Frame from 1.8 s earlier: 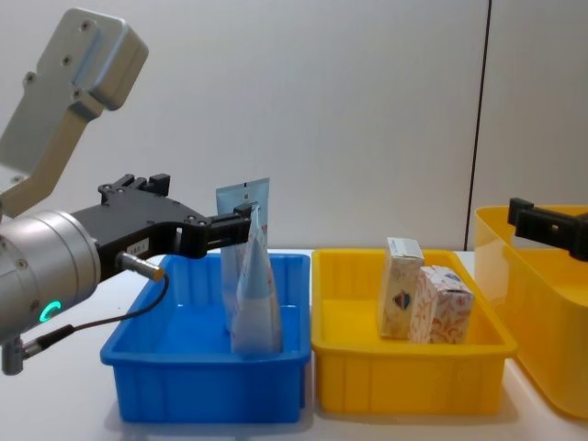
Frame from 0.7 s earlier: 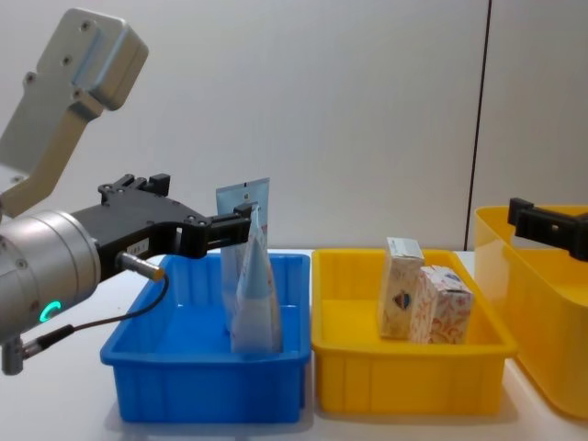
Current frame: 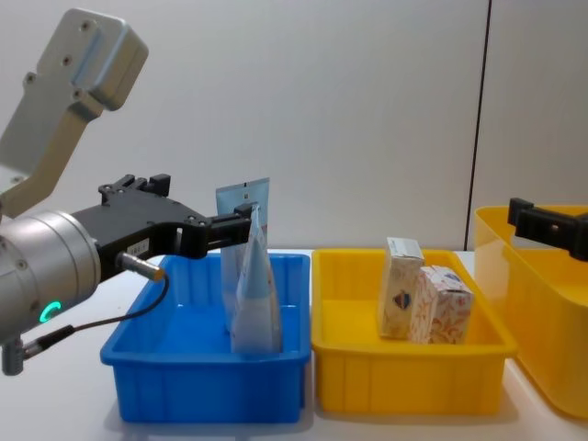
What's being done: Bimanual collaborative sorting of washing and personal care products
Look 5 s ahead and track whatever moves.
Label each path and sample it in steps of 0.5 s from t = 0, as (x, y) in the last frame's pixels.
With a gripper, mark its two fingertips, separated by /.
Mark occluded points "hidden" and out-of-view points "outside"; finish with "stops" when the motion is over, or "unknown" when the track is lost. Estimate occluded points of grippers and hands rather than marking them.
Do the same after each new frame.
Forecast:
light blue and white tube: (255, 290) (255, 290) (255, 290) (255, 290) (255, 290) (255, 290) (253, 290) (251, 289) (247, 280) (237, 251) (241, 199)
left gripper: (248, 222)/(162, 186) (254, 259)/(170, 226) (262, 292)/(181, 264) (279, 305)/(203, 283) (290, 302)/(220, 286) (292, 299)/(225, 286) (284, 297)/(232, 288) (278, 296)/(239, 289) (272, 287)/(237, 281) (262, 250)/(229, 248) (269, 194)/(239, 196)

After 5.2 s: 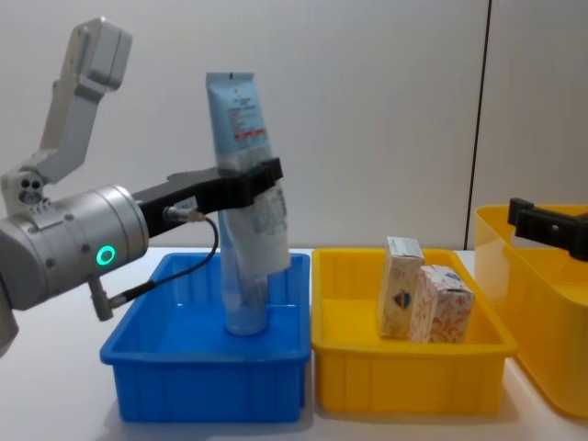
light blue and white tube: (248, 175) (294, 171) (335, 186) (344, 189) (348, 191) (350, 191) (350, 191) (352, 191) (356, 191) (359, 191) (426, 142)
left gripper: (277, 171)/(249, 174) (326, 166)/(303, 168) (367, 179)/(348, 179) (377, 182)/(359, 182) (383, 184)/(364, 184) (384, 185)/(365, 185) (384, 185)/(365, 185) (386, 185)/(363, 185) (390, 184)/(359, 186) (394, 184)/(355, 186) (396, 184)/(351, 187)
right gripper: (515, 213)/(586, 202) (515, 213)/(586, 202) (492, 216)/(575, 204) (450, 238)/(529, 223) (404, 250)/(482, 232) (354, 258)/(433, 238) (317, 268)/(394, 244) (303, 270)/(374, 247) (307, 267)/(367, 248) (311, 265)/(360, 250) (374, 215)/(422, 203)

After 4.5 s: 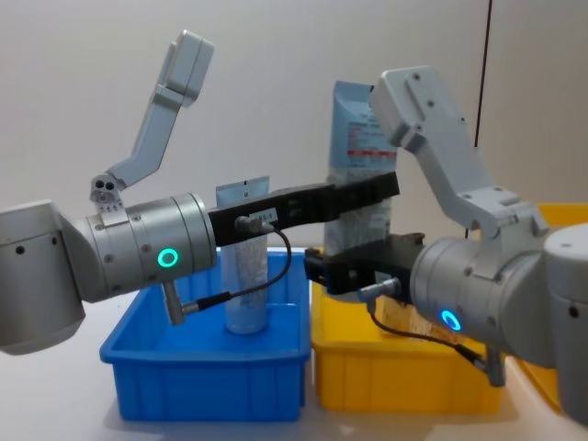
light blue and white tube: (359, 191) (426, 142) (493, 92) (566, 71) hidden hidden hidden hidden hidden hidden hidden
right gripper: (311, 265)/(360, 250) (374, 215)/(422, 203) (437, 165)/(485, 157) (517, 134)/(565, 129) (577, 175)/(586, 169) outside outside outside outside outside (586, 141)/(586, 136)

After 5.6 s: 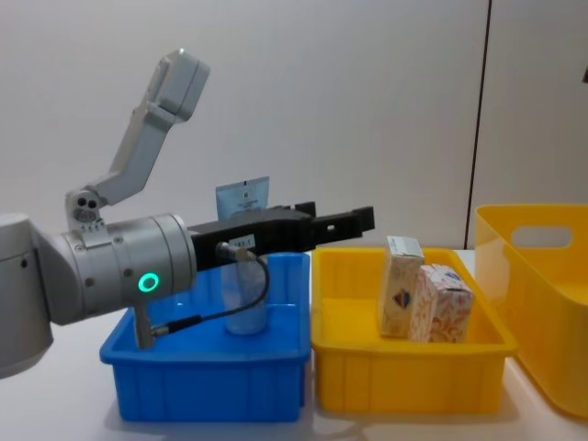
left gripper: (369, 220)/(309, 212) (335, 237)/(271, 221) (302, 242)/(231, 218) (268, 234)/(190, 202) (247, 223)/(163, 186) stops
right gripper: (586, 75)/(586, 72) (558, 133)/(586, 127) (521, 198)/(586, 188) (514, 213)/(586, 202) (506, 217)/(581, 206) (469, 240)/(548, 227) (433, 263)/(514, 247) (402, 284)/(485, 267) (397, 297)/(476, 280) (402, 300)/(464, 286) (410, 293)/(454, 283)

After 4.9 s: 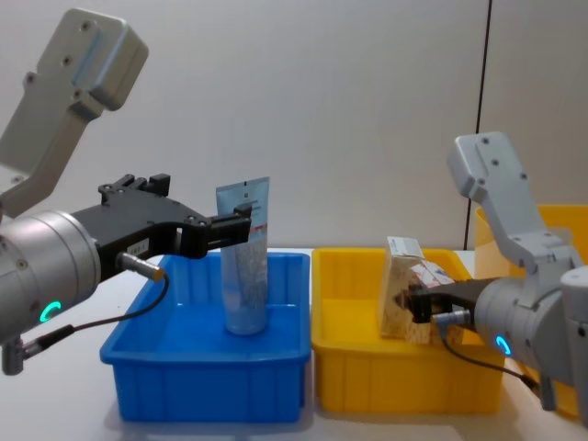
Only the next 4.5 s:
pink floral soap box: (433, 314) (427, 288) (429, 195) (474, 172) (529, 172) (584, 172) (586, 217) (581, 266) (573, 307) (569, 307)
right gripper: (410, 300)/(454, 289) (411, 265)/(453, 258) (420, 165)/(462, 164) outside outside outside outside outside (584, 195)/(586, 187) (566, 200)/(586, 191)

